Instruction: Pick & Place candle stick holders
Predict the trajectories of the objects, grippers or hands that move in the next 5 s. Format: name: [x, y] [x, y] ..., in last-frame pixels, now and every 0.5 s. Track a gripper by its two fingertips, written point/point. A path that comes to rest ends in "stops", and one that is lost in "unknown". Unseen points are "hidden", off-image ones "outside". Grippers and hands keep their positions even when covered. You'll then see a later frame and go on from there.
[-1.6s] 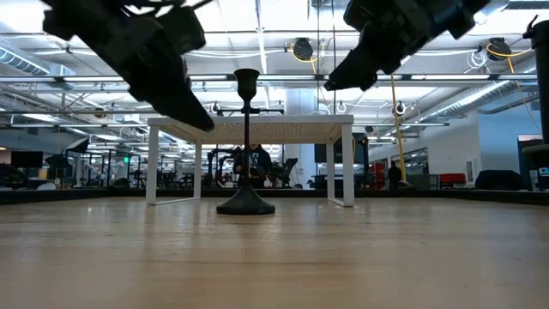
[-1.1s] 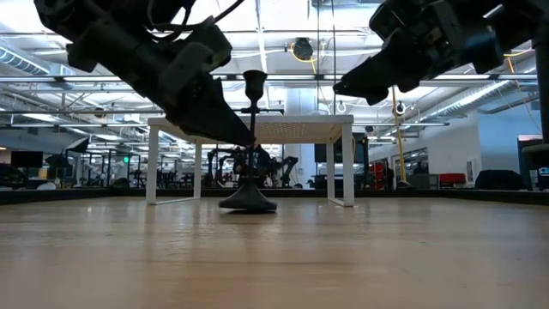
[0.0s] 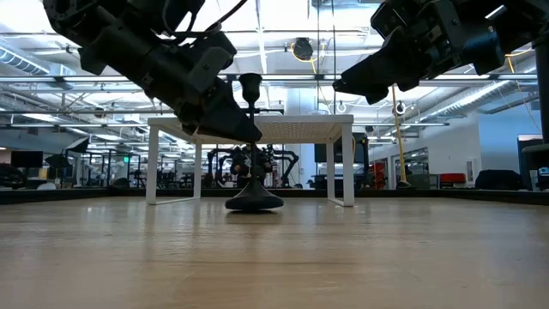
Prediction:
black candlestick holder: [253, 142] [251, 118] [249, 93] [247, 69] [249, 72] stops
robot's left gripper: [256, 137]/[259, 134] [264, 97]/[264, 96] [245, 20]/[246, 19] [251, 58]/[252, 57] [254, 67]/[255, 66] [247, 69]/[251, 65] [189, 27]/[184, 16] [43, 25]/[4, 1] outside outside outside

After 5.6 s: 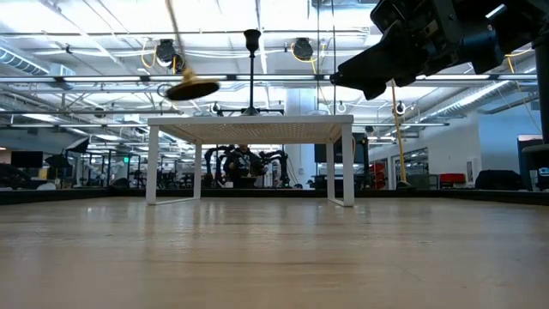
gold candlestick holder: [177, 27] [181, 42] [192, 53] [199, 57] stops
robot's left gripper: outside outside [204, 27]/[205, 26] [206, 30]/[208, 28] [199, 33]/[206, 27] [187, 1]/outside outside stops
robot's right gripper: [340, 72]/[332, 81] [340, 72]/[332, 81] [341, 73]/[333, 82] [341, 75]/[333, 84] [356, 74]/[344, 82] [440, 79]/[419, 87] outside/[528, 66] outside outside outside outside

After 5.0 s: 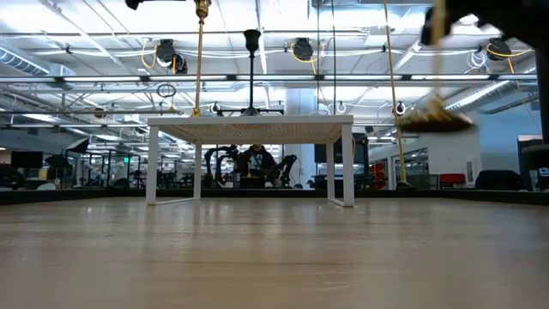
gold candlestick holder: [438, 31] [333, 24] [312, 46] [311, 56] stops
robot's left gripper: outside outside outside outside outside outside [113, 3]/outside [125, 39]/[111, 25] [133, 65]/[120, 54] [134, 71]/[121, 59] [134, 70]/[121, 58]
robot's right gripper: outside outside [303, 15]/[304, 16] [299, 27]/[300, 28] [299, 26]/[303, 32] [342, 15]/[344, 25] [390, 16]/[384, 28] [418, 57]/[410, 67] [428, 72]/[417, 81] stops

